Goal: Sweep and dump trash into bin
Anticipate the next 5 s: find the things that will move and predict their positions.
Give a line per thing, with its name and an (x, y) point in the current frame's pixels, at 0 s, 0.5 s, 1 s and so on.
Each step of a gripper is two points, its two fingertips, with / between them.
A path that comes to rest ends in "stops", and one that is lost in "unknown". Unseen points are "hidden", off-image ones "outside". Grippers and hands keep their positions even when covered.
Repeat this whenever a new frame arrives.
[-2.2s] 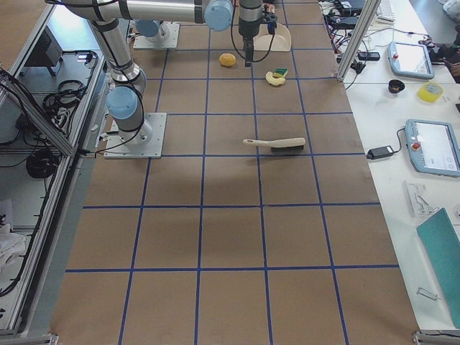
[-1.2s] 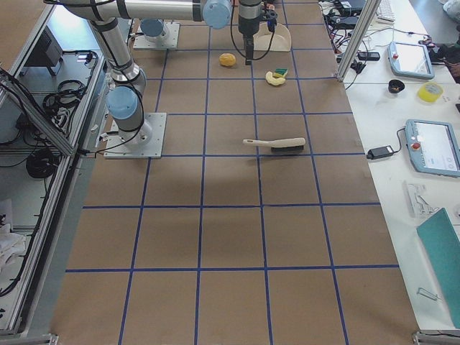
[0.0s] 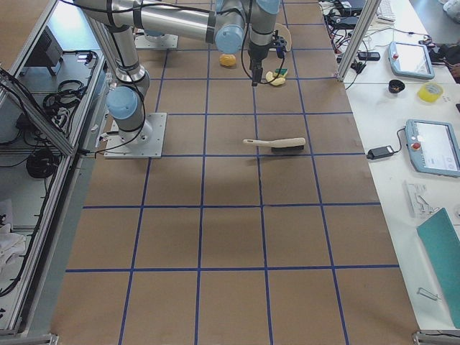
beige dustpan: (271, 35) (271, 35) (271, 35) (271, 35) (271, 35) (271, 35) (271, 35) (273, 35) (276, 38) (278, 40) (278, 44)
robot's left gripper: outside outside/(281, 1) (268, 8)/(282, 10) (267, 10)/(281, 13) (267, 12)/(281, 15) (266, 16)/(280, 18) (269, 17)/(275, 17) (270, 17)/(275, 17) (273, 14)/(278, 14) (273, 19)/(278, 19) (272, 24)/(278, 24)
robot's right gripper: (252, 71)/(254, 86) (256, 91)/(260, 108) (257, 110)/(261, 126) (256, 120)/(260, 136) (255, 129)/(259, 145) (252, 139)/(253, 151) (247, 141)/(247, 154) (251, 141)/(251, 154) (256, 137)/(256, 151) (257, 139)/(257, 153) (259, 141)/(259, 152)

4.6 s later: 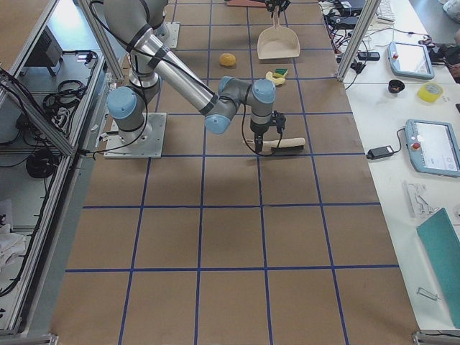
cream hand brush with black bristles: (279, 144) (279, 144) (279, 144) (280, 143) (285, 136) (289, 129) (293, 121) (292, 105) (287, 92) (278, 81) (273, 75)
beige dustpan: (278, 41) (278, 45) (278, 48) (278, 51) (278, 51) (278, 51) (278, 51) (278, 51) (278, 52) (278, 53) (277, 56)
robot's left gripper: (273, 20)/(278, 20) (272, 24)/(278, 24) (273, 27)/(278, 27) (272, 29)/(278, 29) stops
robot's right gripper: (258, 139)/(258, 153) (259, 141)/(259, 152) (258, 142)/(257, 151) (258, 145)/(258, 150) (259, 144)/(259, 149) (266, 138)/(266, 142) (271, 118)/(272, 123) (272, 103)/(272, 107) (268, 90)/(268, 94) (258, 78)/(258, 81) (254, 74)/(253, 78)

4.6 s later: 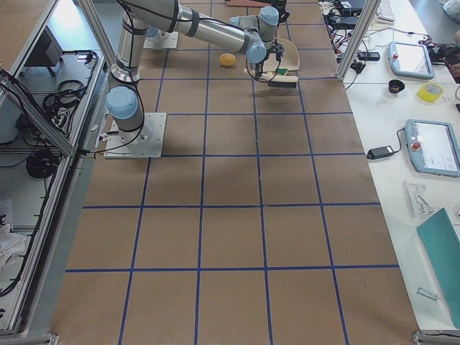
cream hand brush with black bristles: (276, 79) (273, 74) (270, 69) (276, 60) (280, 62) (286, 76) (288, 104) (285, 120) (283, 127) (281, 136) (280, 144)
beige dustpan: (278, 53) (277, 56) (276, 59) (275, 61) (275, 61) (273, 52) (267, 33) (258, 21) (250, 23) (241, 26) (232, 29)
green and yellow sponge: (281, 72) (279, 66) (276, 61) hidden hidden hidden (265, 24) (261, 22) (252, 23) (243, 25) (234, 28)
pale yellow curved pastry: hidden hidden hidden (272, 68) (272, 68) hidden (260, 29) (256, 26) (248, 27) (239, 30) (230, 33)
robot's left gripper: (272, 30)/(278, 30) (272, 31)/(277, 31) (273, 37)/(278, 37) (274, 44)/(279, 44) (274, 44)/(280, 44) (275, 35)/(280, 36) (267, 17)/(272, 18) (256, 7)/(261, 7) (244, 8)/(250, 9) (238, 11)/(243, 12) (232, 11)/(238, 11)
robot's right gripper: (257, 77)/(257, 80) (252, 73)/(252, 77) (249, 66)/(249, 69) (256, 60)/(256, 63) (261, 59)/(260, 63) (268, 78)/(268, 82) (269, 103)/(269, 107) (264, 118)/(264, 123) (264, 128)/(264, 133) (261, 137)/(261, 141) (259, 139)/(259, 144)

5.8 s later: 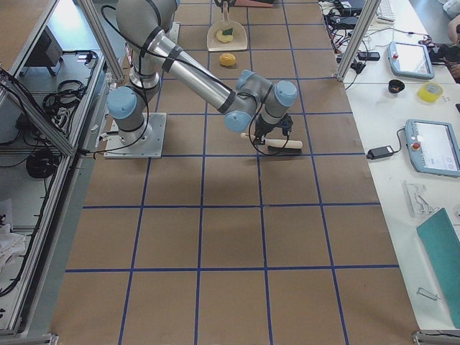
cream hand brush with black bristles: (276, 144) (275, 145) (274, 145) (274, 145) (273, 145) (273, 144) (273, 144) (275, 137) (277, 129) (270, 100) (256, 79)
beige dustpan: (227, 34) (227, 37) (227, 40) stops
robot's right gripper: (254, 140)/(254, 145) (253, 141)/(252, 146) (253, 138)/(252, 149) (257, 133)/(256, 150) (259, 131)/(259, 148) (257, 132)/(256, 149) (250, 133)/(249, 149) (249, 138)/(249, 146) (254, 127)/(254, 131) (251, 93)/(251, 97) (229, 76)/(230, 80)

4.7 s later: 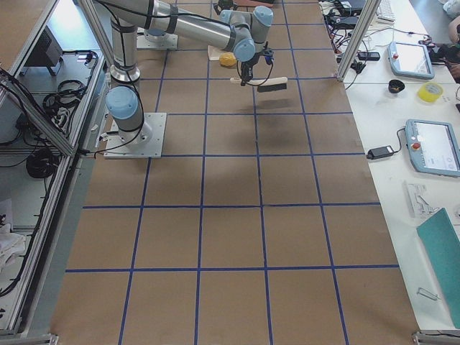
cream hand brush with black bristles: (264, 83) (249, 75) (233, 67) (227, 59) (232, 54) (241, 61) (253, 76) (265, 92) (275, 106) (277, 117) (280, 127)
beige dustpan: (229, 42) (229, 43) (230, 44) (230, 46) (231, 49) (233, 47) (241, 36) (248, 25) (254, 17) hidden hidden
pale yellow curved pastry: hidden hidden (226, 47) (226, 47) (227, 49) (231, 49) (238, 38) (246, 27) (252, 19) hidden hidden
orange bread roll: (227, 60) (227, 59) (227, 59) (228, 57) (230, 56) (232, 55) (241, 43) (249, 30) (255, 20) hidden hidden
robot's left gripper: (224, 22)/(229, 22) (224, 22)/(229, 22) (225, 22)/(230, 22) (226, 25)/(232, 25) (227, 29)/(232, 29) (231, 34)/(237, 34) (233, 36)/(238, 36) (245, 18)/(251, 18) (251, 3)/(257, 3) outside outside
robot's right gripper: (243, 83)/(243, 87) (220, 71)/(220, 75) (208, 60)/(208, 64) (208, 53)/(207, 56) (213, 46)/(213, 50) (219, 53)/(219, 56) (227, 64)/(227, 67) (241, 81)/(241, 85) (253, 103)/(253, 107) (257, 117)/(257, 122) (257, 123)/(257, 128)

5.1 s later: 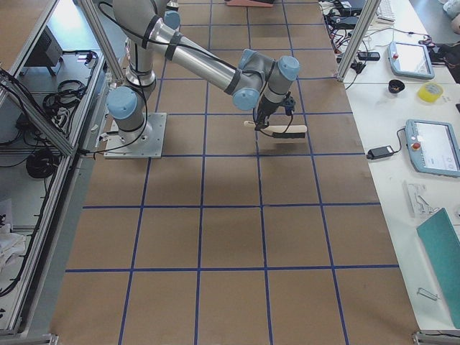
cream hand brush with black bristles: (280, 130) (279, 134) (277, 139) (276, 142) stops
robot's right gripper: (257, 126)/(257, 130) (255, 130)/(255, 135) (254, 135)/(254, 140) (253, 137)/(253, 141) (254, 134)/(254, 143) (256, 129)/(256, 143) (263, 117)/(264, 133) (262, 89)/(263, 106) (260, 77)/(262, 94) (264, 68)/(266, 84) (264, 62)/(265, 78)

